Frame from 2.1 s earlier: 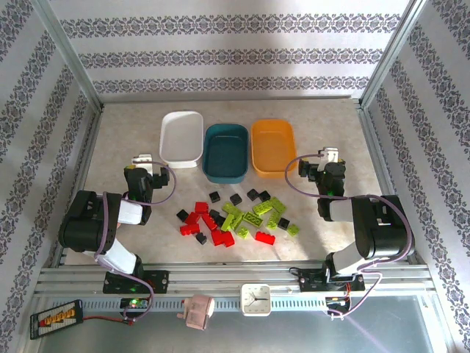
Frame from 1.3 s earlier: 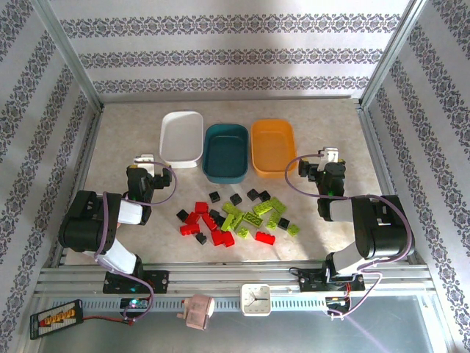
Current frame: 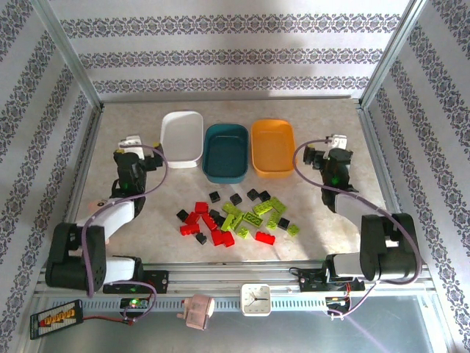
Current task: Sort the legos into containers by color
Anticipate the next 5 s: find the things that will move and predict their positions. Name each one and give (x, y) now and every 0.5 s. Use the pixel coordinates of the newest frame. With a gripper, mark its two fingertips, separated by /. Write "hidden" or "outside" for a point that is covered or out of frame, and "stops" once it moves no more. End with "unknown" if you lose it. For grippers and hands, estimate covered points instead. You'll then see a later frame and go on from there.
red lego brick: (228, 238) (228, 238) (228, 238) (228, 238) (228, 238) (228, 238) hidden hidden hidden hidden (258, 184)
robot's left gripper: (128, 148)/(154, 145) (136, 141)/(154, 131) (177, 129)/(189, 125) (181, 143)/(187, 141) (184, 162)/(188, 161) (168, 151)/(191, 147) (154, 174)/(174, 166) (158, 177)/(175, 170) (161, 177)/(179, 171) (160, 180)/(179, 174) (166, 188)/(186, 181)
robot's right gripper: (313, 147)/(339, 150) (321, 144)/(340, 160) (295, 150)/(316, 161) (295, 151)/(317, 162) (292, 154)/(314, 164) (272, 172)/(292, 176) (238, 235)/(254, 226) (226, 255)/(240, 243) (224, 247)/(237, 236) (232, 246)/(238, 242) (261, 180)/(267, 179)

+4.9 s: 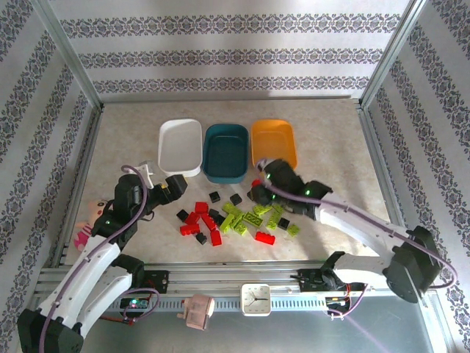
red lego brick: (257, 185) (264, 172) (272, 159) (273, 156) (273, 156) (273, 156) (273, 156) hidden hidden hidden (273, 156)
black lego brick: hidden hidden (264, 196) hidden hidden hidden hidden hidden hidden hidden (233, 149)
robot's left gripper: (165, 185)/(184, 179) (168, 194)/(188, 187) (170, 196)/(190, 190) (173, 198)/(191, 191) (173, 197)/(191, 191) (173, 198)/(191, 191) (172, 198)/(191, 191) (166, 199)/(186, 191) (161, 204)/(181, 195) (166, 208)/(183, 203) (172, 213)/(188, 208)
robot's right gripper: (254, 193)/(261, 191) (268, 156)/(280, 157) (270, 167)/(287, 167) (272, 208)/(290, 208) (259, 199)/(274, 195) (261, 197)/(274, 193) (264, 192)/(270, 190) (230, 157)/(236, 156) (226, 149)/(238, 147) (227, 156)/(242, 153) (237, 173)/(251, 170)

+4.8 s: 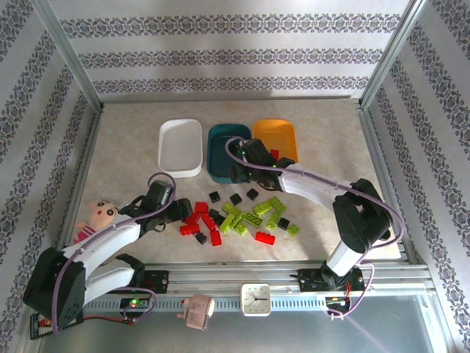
robot's left gripper: (170, 213)/(188, 208) (172, 215)/(184, 211) (168, 221)/(182, 217) (172, 216)/(179, 215) (221, 161)/(227, 161) (223, 151)/(236, 151) (209, 166)/(228, 166) (185, 199)/(208, 198) (178, 203)/(201, 201) stops
robot's right gripper: (234, 172)/(248, 169) (239, 173)/(253, 170) (241, 173)/(256, 170) (247, 170)/(262, 168) (261, 179)/(276, 178) (266, 185)/(283, 184) (265, 189)/(282, 188) (257, 215)/(272, 211) (276, 210)/(291, 209) (274, 207)/(289, 205) (275, 200)/(285, 200)

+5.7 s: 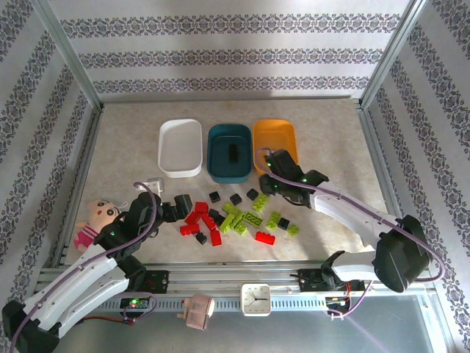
red lego brick: (201, 207) (201, 207) (201, 207) (201, 207) hidden hidden hidden hidden (282, 148) stops
robot's left gripper: (163, 200)/(187, 198) (157, 205)/(182, 202) (160, 209)/(184, 205) (186, 207)/(206, 209) (194, 202)/(209, 204) (195, 201)/(205, 203) (238, 155)/(247, 156) (270, 138)/(281, 139) (261, 140)/(281, 142) (207, 175)/(230, 178) (182, 191)/(204, 192)
robot's right gripper: (264, 183)/(271, 182) (188, 154)/(195, 152) (179, 147)/(192, 145) (217, 160)/(231, 158) (238, 166)/(252, 165) (247, 164)/(261, 164) (271, 179)/(285, 180) (279, 193)/(294, 194) (275, 203)/(290, 204) (259, 204)/(274, 206) (252, 202)/(268, 205)

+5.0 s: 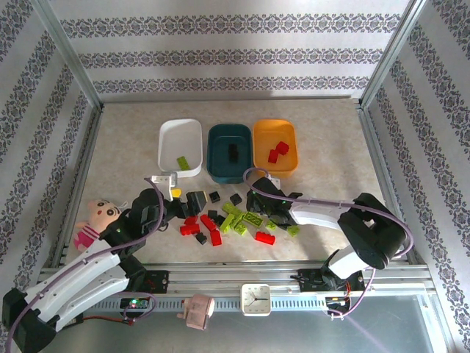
green lego brick: hidden hidden hidden (186, 155) (177, 155) stops
black lego brick: (214, 196) (214, 196) (214, 196) (214, 196) (214, 196) (214, 196) hidden hidden hidden hidden (243, 160)
robot's left gripper: (182, 191)/(204, 193) (176, 195)/(199, 196) (154, 204)/(179, 200) (150, 209)/(175, 205) (153, 211)/(178, 207) (181, 210)/(204, 212) (207, 194)/(222, 197) (209, 195)/(218, 196) (229, 155)/(238, 155) (229, 149)/(244, 150) (219, 150)/(242, 151)
robot's right gripper: (252, 202)/(268, 205) (272, 199)/(278, 200) (233, 177)/(239, 176) (180, 152)/(185, 151) (177, 149)/(190, 146) (217, 170)/(230, 168) (247, 178)/(261, 177) (254, 175)/(268, 175) (262, 184)/(276, 184) (266, 203)/(280, 203) (259, 206)/(274, 205)

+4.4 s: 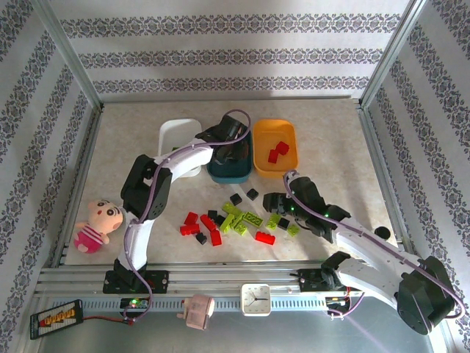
black lego brick: (253, 194) (253, 194) (253, 194) hidden hidden hidden hidden (217, 165) stops
robot's left gripper: (231, 150)/(242, 151) (223, 146)/(246, 147) (195, 183)/(218, 184) (179, 194)/(202, 192) (173, 196)/(197, 194) (167, 201)/(190, 199) (168, 210)/(189, 208) (176, 222)/(194, 222) (181, 218)/(198, 219) (187, 215)/(196, 216) (178, 156)/(186, 155)
robot's right gripper: (266, 199)/(280, 199) (262, 209)/(277, 208) (248, 201)/(262, 198) (249, 195)/(259, 193) (241, 179)/(247, 177) (218, 160)/(224, 159) (212, 160)/(225, 157) (223, 169)/(237, 166) (226, 167)/(240, 165) (228, 167)/(242, 165) (237, 174)/(251, 172)

